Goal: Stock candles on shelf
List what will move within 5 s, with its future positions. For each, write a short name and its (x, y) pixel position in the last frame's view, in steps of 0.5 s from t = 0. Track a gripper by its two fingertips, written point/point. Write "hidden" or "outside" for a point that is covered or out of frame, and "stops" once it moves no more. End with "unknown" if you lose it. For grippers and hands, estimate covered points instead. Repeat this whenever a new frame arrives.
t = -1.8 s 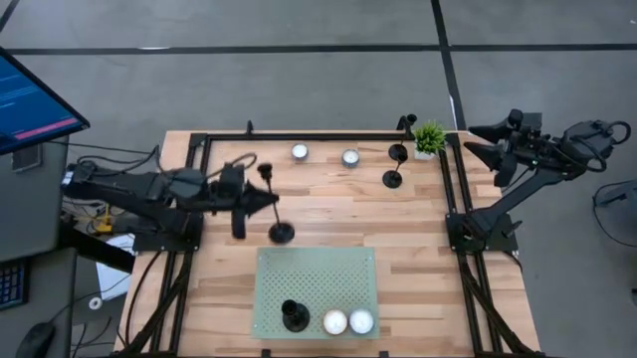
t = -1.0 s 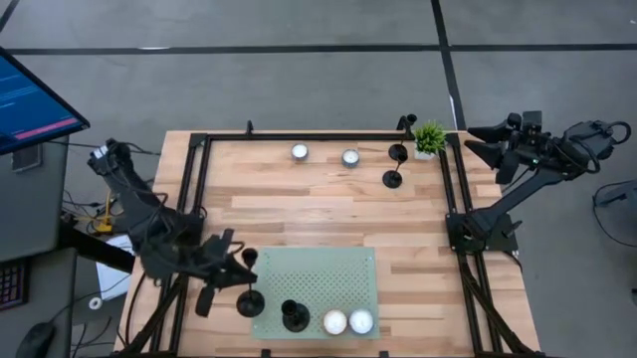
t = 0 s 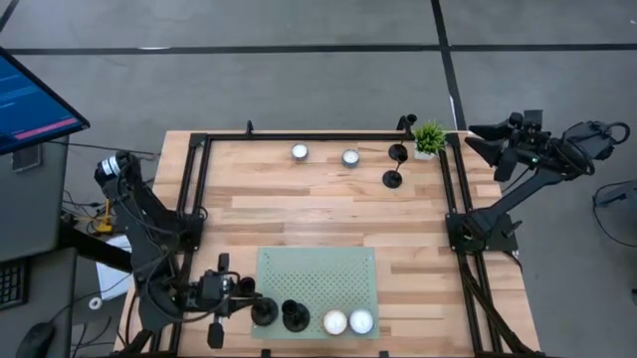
black candlestick holder: (259, 302) (260, 305) (261, 308) (262, 311) (263, 313) (263, 315) stops
left gripper: (263, 296)/(263, 300) (264, 298)/(263, 302) (265, 300)/(264, 305) (266, 301)/(265, 307) (267, 298)/(264, 309) (266, 295)/(262, 315) (255, 288)/(251, 312) (228, 243)/(229, 259) (218, 195)/(221, 203) (212, 176)/(217, 185) (209, 171)/(216, 184)
right gripper: (464, 140)/(468, 127) (464, 140)/(468, 127) (464, 140)/(468, 127) (464, 140)/(468, 127) (464, 140)/(468, 127) (464, 140)/(468, 127) (463, 141)/(467, 129) (459, 147)/(464, 136) (439, 163)/(446, 151) (424, 142)/(435, 131) (414, 131)/(427, 122)

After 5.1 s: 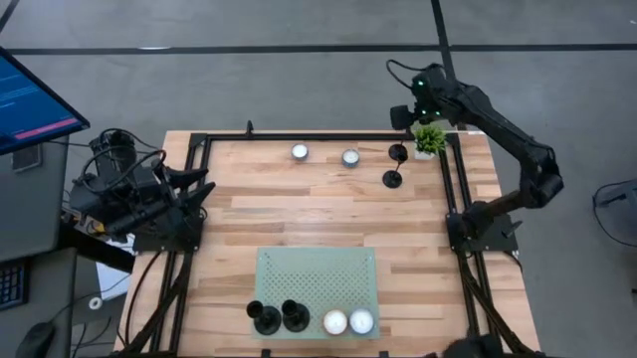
left gripper: (209, 170)/(216, 184) (209, 170)/(216, 183) (210, 171)/(216, 184) (213, 174)/(219, 187) (215, 175)/(222, 188) (217, 175)/(224, 188) (217, 171)/(225, 184) (219, 166)/(228, 179) (221, 167)/(231, 180) (223, 170)/(233, 183) (225, 173)/(236, 186)
right gripper: (412, 129)/(425, 121) (411, 130)/(425, 121) (410, 131)/(424, 122) (406, 133)/(419, 125) (407, 134)/(419, 126) (405, 135)/(417, 127) (405, 137)/(418, 128) (393, 139)/(405, 128) (377, 143)/(388, 131) (385, 146)/(395, 133) (401, 142)/(410, 128)

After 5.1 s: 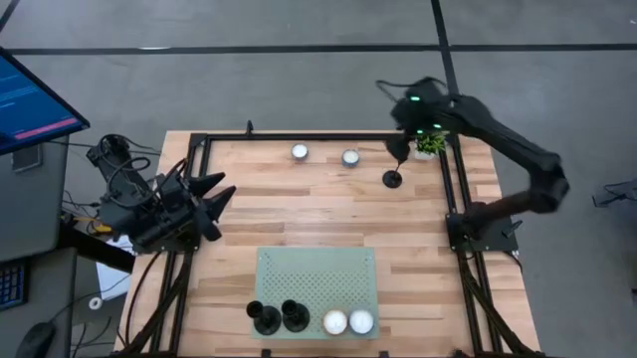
right gripper: (405, 141)/(414, 127) (422, 147)/(430, 130) (413, 128)/(426, 114) (408, 133)/(420, 115) (407, 139)/(420, 115) (406, 141)/(419, 117) (403, 139)/(416, 117) (402, 136)/(413, 116) (402, 131)/(410, 116) (402, 128)/(407, 119) (402, 119)/(404, 114)

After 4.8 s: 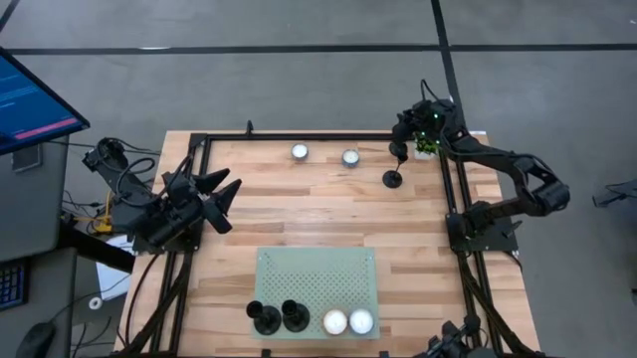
black candlestick holder: (402, 135) (405, 121) (386, 107) (342, 159) (297, 211) (272, 256) (272, 267) (272, 268) (270, 274) stops
left gripper: (230, 169)/(242, 180) (230, 169)/(242, 180) (230, 169)/(242, 180) (225, 162)/(237, 174) (219, 155)/(231, 167) (216, 150)/(228, 162) stops
right gripper: (401, 125)/(404, 121) (403, 108)/(404, 103) (383, 88)/(387, 83) (334, 145)/(335, 138) (285, 202)/(284, 193) (254, 254)/(251, 244) (254, 270)/(251, 259) (254, 271)/(251, 261) (251, 277)/(248, 266) (253, 273)/(250, 262) (289, 248)/(286, 232)

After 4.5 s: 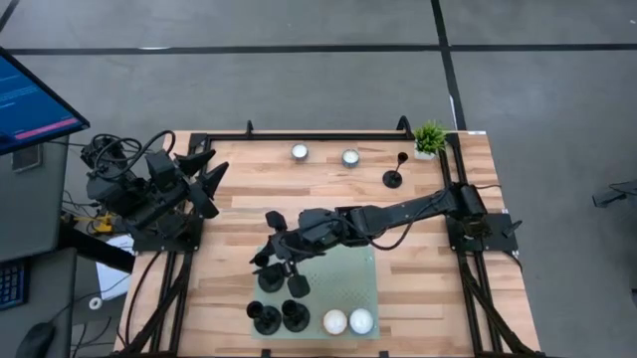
right gripper: (253, 273)/(250, 262) (289, 248)/(286, 232) (324, 222)/(323, 203) (360, 197)/(359, 174) (401, 189)/(405, 168) (403, 203)/(404, 180) (401, 202)/(407, 179) (400, 193)/(408, 174) (397, 184)/(405, 168) (395, 175)/(402, 162) (390, 166)/(392, 162)

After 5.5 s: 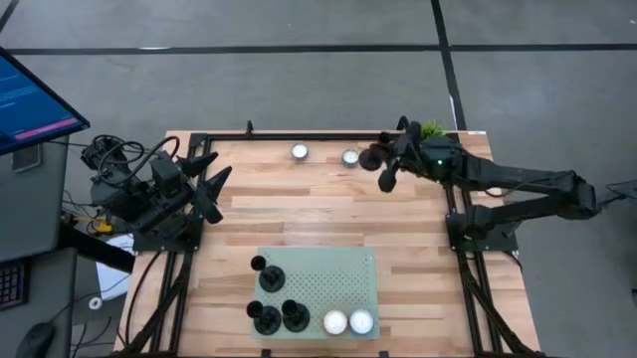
short black candlestick holder: (374, 153) (322, 226) (300, 273) (302, 280) stops
right gripper: (376, 147)/(377, 143) (320, 225)/(320, 219) (297, 276)/(296, 270) (299, 282)/(298, 275) (299, 283)/(298, 276) (298, 283)/(296, 272) (300, 286)/(296, 266) (307, 282)/(299, 259) (332, 235)/(329, 214) (370, 159)/(377, 142) (351, 151)/(360, 129)

